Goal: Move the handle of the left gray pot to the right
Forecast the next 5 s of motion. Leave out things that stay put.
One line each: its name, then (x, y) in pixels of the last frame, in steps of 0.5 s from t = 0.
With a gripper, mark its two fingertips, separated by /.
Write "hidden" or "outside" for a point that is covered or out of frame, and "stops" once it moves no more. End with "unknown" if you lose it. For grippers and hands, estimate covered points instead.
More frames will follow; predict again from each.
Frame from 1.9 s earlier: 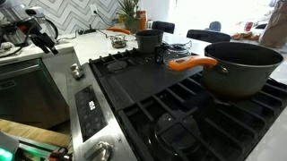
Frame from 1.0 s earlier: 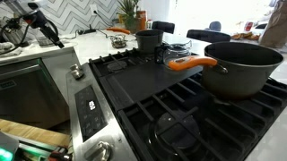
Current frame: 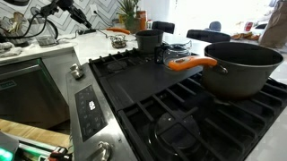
gripper: (90, 27)/(91, 26) (96, 27)/(96, 27) (100, 25)/(100, 25) (107, 26)/(107, 26) (110, 28)/(110, 28) (110, 32)/(110, 32) (111, 31)/(111, 31) (110, 34)/(110, 34) (110, 35)/(110, 35) (111, 33)/(111, 33) (113, 34)/(113, 34)

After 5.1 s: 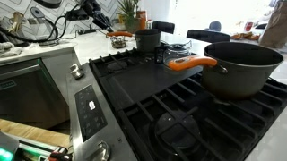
gripper: (113, 34)/(113, 34) (117, 35)/(117, 35) (121, 35)/(121, 35) (125, 36)/(125, 36) (126, 35)/(126, 35) (127, 34)/(127, 34) (124, 35)/(125, 35) (126, 36)/(126, 36) (130, 38)/(130, 38) (132, 38)/(132, 38) (116, 33)/(116, 33)

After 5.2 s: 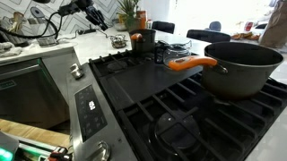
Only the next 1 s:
gripper: (105, 30)/(107, 29) (84, 20)/(86, 16) (74, 24)/(71, 19)

